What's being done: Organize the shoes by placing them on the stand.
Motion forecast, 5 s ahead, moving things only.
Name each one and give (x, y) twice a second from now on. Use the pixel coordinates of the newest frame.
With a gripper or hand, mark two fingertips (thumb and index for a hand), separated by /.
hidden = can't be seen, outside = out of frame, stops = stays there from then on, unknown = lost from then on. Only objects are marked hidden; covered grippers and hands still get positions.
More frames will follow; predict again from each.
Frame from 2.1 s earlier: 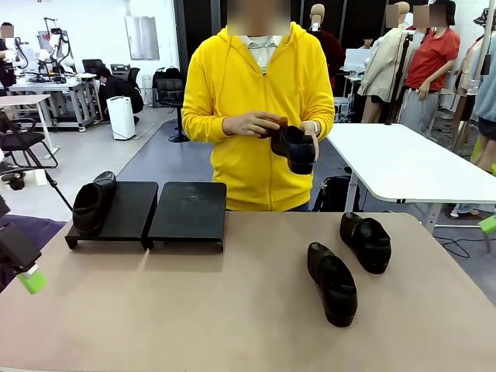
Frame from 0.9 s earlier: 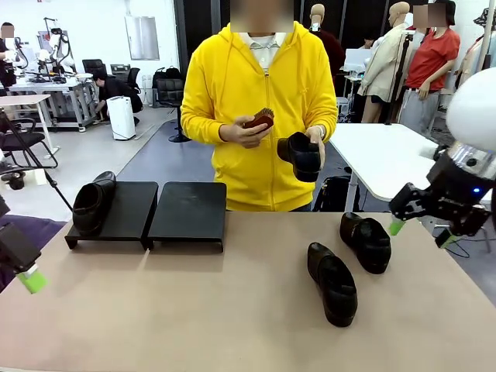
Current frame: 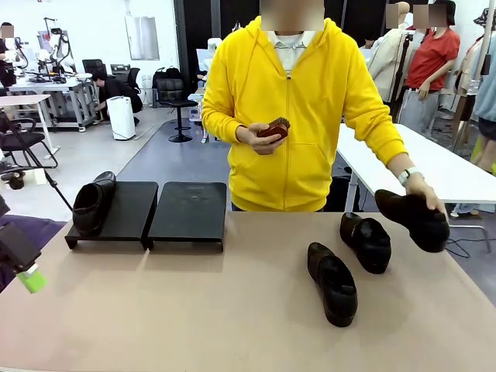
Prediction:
black leather shoe: (333, 284) (333, 284) (333, 284) (333, 284) (333, 284) (333, 284) (333, 284) (332, 284) (336, 276) (359, 270) (347, 265)
black leather shoe: (415, 219) (409, 242) stops
reddish-brown shoe brush: (274, 130) (268, 164) hidden hidden hidden hidden hidden hidden hidden hidden hidden
hand on the left: (269, 126)/(281, 136) (267, 161)/(274, 171) (247, 208)/(236, 217) outside outside outside outside outside outside outside outside
hand on the right: (432, 208)/(447, 222) (425, 235)/(437, 243) (429, 224)/(444, 240) (380, 206)/(393, 217) (334, 211)/(344, 220) (305, 214)/(312, 222) outside outside (311, 212)/(318, 221) (315, 214)/(321, 223) outside
robot's right gripper: outside outside outside (406, 247)/(362, 233) (344, 265)/(306, 256) (334, 282)/(297, 274) (328, 288)/(294, 283) (321, 287)/(306, 285) (319, 274)/(317, 273) (342, 254)/(340, 254) (376, 261)/(374, 260)

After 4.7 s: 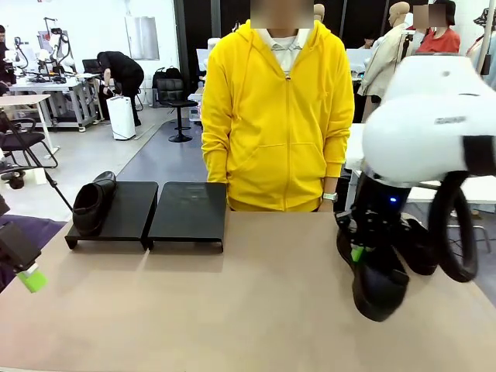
black leather shoe: (373, 267) (331, 264) (285, 262) (241, 270) (246, 282) (250, 284) (243, 289) stops
robot's right gripper: (357, 257)/(355, 257) (371, 264)/(369, 263) (261, 255)/(259, 255) (228, 263)/(226, 263) (237, 275)/(236, 275) (238, 276)/(236, 276) (242, 271)/(222, 270) (293, 227)/(255, 221) (436, 243)/(404, 227) (470, 256)/(437, 237) (466, 258)/(433, 239)

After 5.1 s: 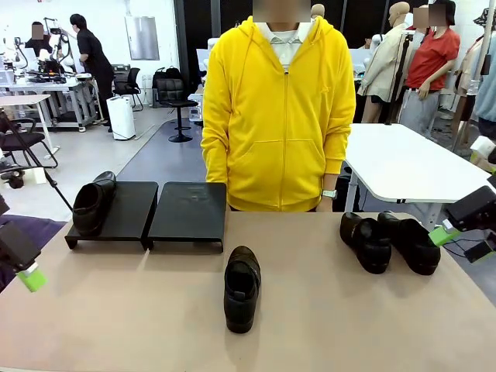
black leather shoe: (243, 289) (243, 289) (243, 289) (243, 289) (243, 289) (243, 289) (243, 289) (243, 278) (201, 244) (131, 224) (102, 221)
robot's left gripper: (39, 285)/outside (54, 276)/(7, 283) (213, 260)/(164, 268) (240, 274)/(199, 277) (241, 288)/(202, 286) (241, 291)/(211, 290) (230, 291)/(221, 291) (228, 280)/(228, 280) (207, 246)/(207, 246) (90, 217)/(89, 217) (83, 223)/(83, 223)

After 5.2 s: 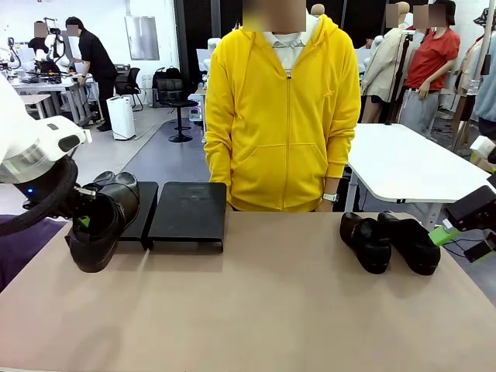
black leather shoe: (105, 221) (111, 212) (140, 189) (134, 188) (130, 194) (127, 202) stops
robot's left gripper: (84, 222)/(84, 222) (94, 208)/(94, 208) (126, 189)/(126, 189) (121, 190)/(120, 190) (117, 195)/(116, 195) (120, 194)/(106, 197) (128, 185)/(96, 191) (116, 176)/(85, 185) (36, 215)/(10, 239) (41, 252)/(15, 270) (35, 245)/(9, 265)

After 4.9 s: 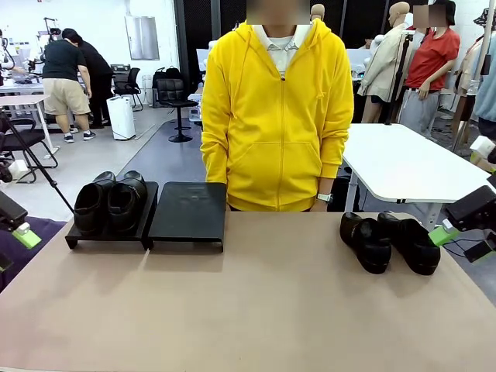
black leather shoe: (367, 242) (367, 242) (367, 242) (367, 242) (367, 242) (367, 242) (367, 242) (367, 242) (367, 242) (365, 242) (369, 229)
robot's right gripper: (466, 258)/(433, 239) (466, 258)/(433, 239) (432, 237)/(398, 229) (409, 212)/(379, 208) (410, 215)/(379, 212) (398, 229)/(368, 226) (398, 235)/(368, 231) (394, 239)/(369, 236) (387, 240)/(377, 239) (381, 239)/(380, 239) (386, 227)/(385, 227)

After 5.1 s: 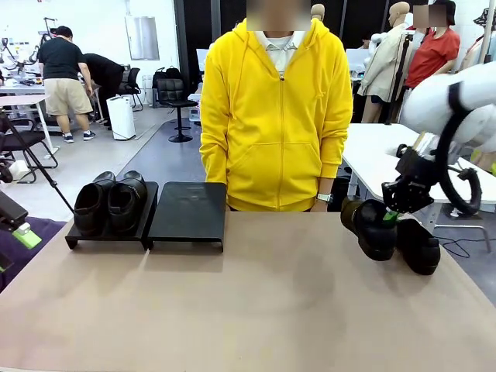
black leather shoe: (370, 226) (376, 239) (375, 241) (307, 254) (264, 282) (253, 299) stops
robot's right gripper: (388, 224)/(387, 223) (397, 240)/(396, 239) (394, 242)/(393, 242) (326, 258)/(325, 257) (271, 291)/(270, 291) (268, 302)/(266, 302) (277, 297)/(259, 291) (353, 253)/(322, 235) outside/(478, 253) outside outside

